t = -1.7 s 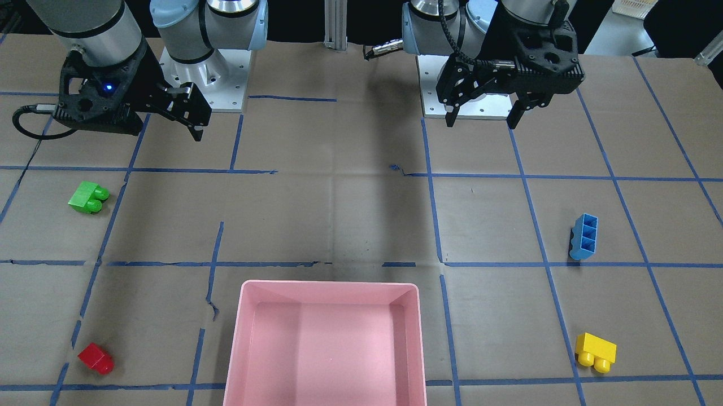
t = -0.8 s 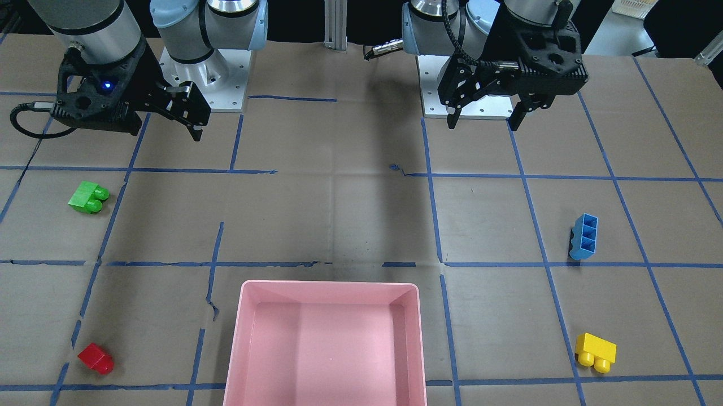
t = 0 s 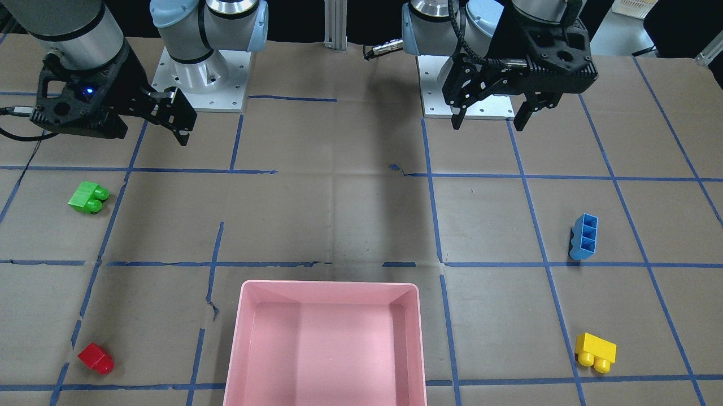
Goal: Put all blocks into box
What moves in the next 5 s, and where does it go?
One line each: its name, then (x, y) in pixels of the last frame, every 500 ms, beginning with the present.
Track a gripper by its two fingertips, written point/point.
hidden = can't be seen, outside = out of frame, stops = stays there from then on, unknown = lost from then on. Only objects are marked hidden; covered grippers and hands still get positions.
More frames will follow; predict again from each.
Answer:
green block: (88, 197) (88, 197) (88, 197) (88, 197) (88, 197) (88, 197) (88, 197) (88, 197) (87, 198) (86, 199) (59, 199)
long blue block: (584, 237) (584, 237) (584, 237) (584, 237) (584, 237) (584, 237) (584, 237) (584, 237) (586, 247) (588, 257) (508, 294)
robot's left gripper: (513, 129)/(456, 127) (517, 125)/(460, 123) (558, 132)/(501, 131) (632, 150)/(580, 142) (658, 194)/(610, 176) (642, 230)/(599, 210) (617, 237)/(580, 219) (601, 235)/(566, 218) (589, 233)/(571, 225) (596, 249)/(581, 241) (529, 279)/(512, 269)
robot's right gripper: (184, 143)/(127, 136) (121, 155)/(64, 150) (36, 153)/outside (28, 149)/outside (67, 170)/(27, 158) (97, 187)/(58, 178) (104, 195)/(66, 187) (108, 198)/(72, 191) (106, 200)/(77, 194) (103, 200)/(79, 195) (82, 204)/(57, 197)

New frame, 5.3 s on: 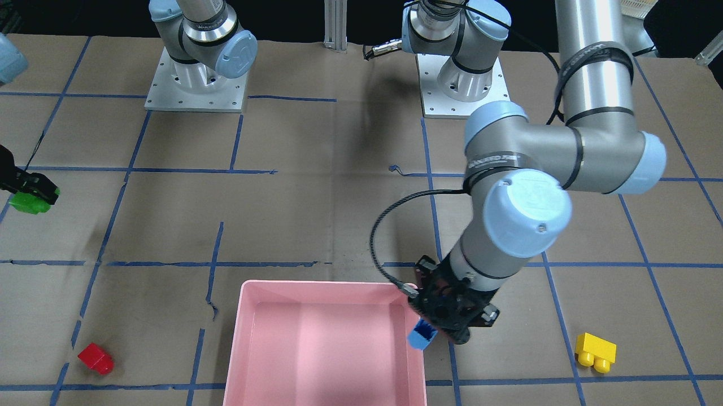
green block: (32, 198) (26, 195) (90, 198) (186, 222) (278, 282) (282, 308) (287, 334) stops
long blue block: (427, 327) (372, 346) (353, 354) stops
yellow block: (595, 352) (595, 352) (595, 352) (595, 352) (595, 352) (595, 352) (595, 352) (595, 352) (595, 352) (595, 352) (551, 347)
robot's left gripper: (449, 314)/(433, 301) (376, 335)/(360, 322) (433, 346)/(388, 317) (525, 316)/(477, 294) (569, 305)/(525, 281) (600, 329)/(556, 302) (616, 349)/(570, 325) (625, 356)/(580, 333) (622, 360)/(578, 338) (614, 359)/(579, 341) (613, 349)/(580, 333)
robot's right gripper: (54, 200)/(26, 194) (36, 194)/(0, 190) (115, 196)/(76, 192) (211, 212)/(174, 210) (295, 271)/(260, 272) (327, 317)/(287, 320) (322, 308)/(270, 311) (241, 277)/(184, 274) (161, 281)/(101, 276) (116, 312)/(55, 321) (109, 337)/(54, 369)

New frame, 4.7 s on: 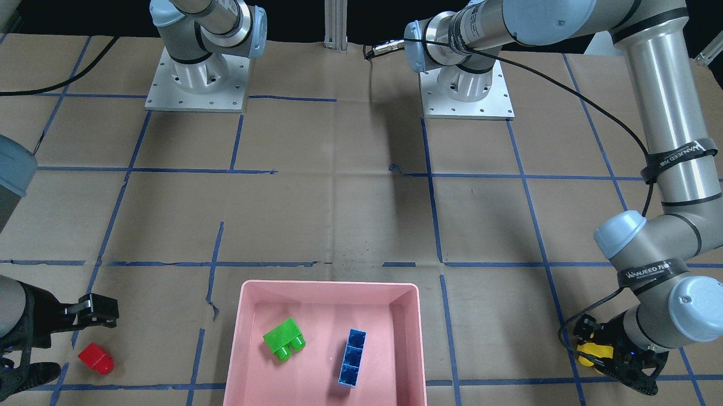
yellow block: (595, 352) (529, 345) (462, 337) (414, 336) (402, 345) (394, 351) stops
small red block: (96, 359) (96, 359) (96, 359) (95, 361) (90, 366) (100, 366) (138, 356) (176, 345) (244, 345) (312, 345) (322, 350)
robot's left gripper: (613, 357)/(581, 341) (600, 344)/(566, 329) (514, 334)/(477, 327) (414, 329)/(377, 331) (392, 328)/(341, 329) (412, 269)/(356, 268) (477, 182)/(417, 180) (516, 145)/(455, 145) (529, 132)/(468, 134) (541, 127)/(481, 131) (543, 127)/(482, 131)
robot's right gripper: (113, 321)/(53, 338) (107, 343)/(55, 379) (113, 347)/(72, 388) (119, 337)/(82, 376) (108, 352)/(91, 370) (84, 371)/(66, 386) (67, 363)/(43, 374) (191, 338)/(169, 341) (296, 327)/(276, 326) (319, 335)/(277, 332) (313, 325)/(259, 320)

